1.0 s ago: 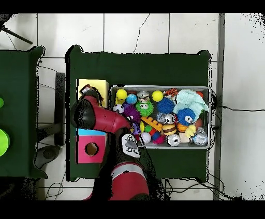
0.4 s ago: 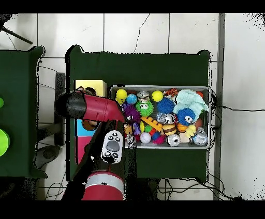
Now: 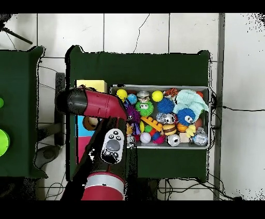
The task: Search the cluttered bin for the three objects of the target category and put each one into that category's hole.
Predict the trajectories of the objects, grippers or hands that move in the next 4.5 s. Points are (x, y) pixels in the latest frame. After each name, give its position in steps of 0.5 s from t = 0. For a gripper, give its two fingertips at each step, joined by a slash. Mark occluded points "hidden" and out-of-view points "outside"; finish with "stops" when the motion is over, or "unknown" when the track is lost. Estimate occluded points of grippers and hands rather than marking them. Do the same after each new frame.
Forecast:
gripper: (90, 91)/(96, 96) (90, 91)/(96, 96) (91, 93)/(97, 98) (95, 101)/(95, 101) (96, 101)/(96, 101) (96, 101)/(96, 101) (94, 96)/(94, 96) (94, 89)/(94, 89) (91, 90)/(91, 90) (86, 89)/(86, 89)

